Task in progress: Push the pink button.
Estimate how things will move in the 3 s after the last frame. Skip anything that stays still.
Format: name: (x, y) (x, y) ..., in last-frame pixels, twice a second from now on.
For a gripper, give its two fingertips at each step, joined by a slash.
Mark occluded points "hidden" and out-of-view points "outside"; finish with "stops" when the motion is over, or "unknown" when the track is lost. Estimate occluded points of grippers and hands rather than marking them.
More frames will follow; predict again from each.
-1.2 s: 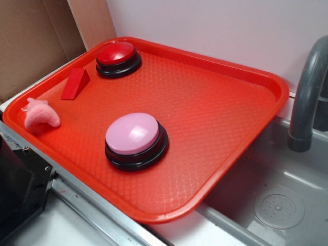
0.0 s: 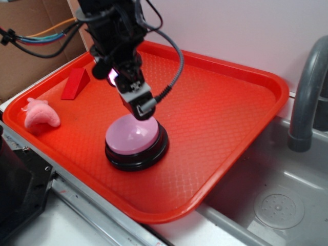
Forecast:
pink button with black base: (136, 141) (136, 141) (129, 147) (121, 153) stops
robot's right gripper: (127, 90)/(147, 115) (153, 124)/(172, 149) (151, 125)/(171, 151) (123, 85)/(145, 109) (109, 77)/(128, 98) (91, 63)/(108, 84) (76, 53)/(94, 73)

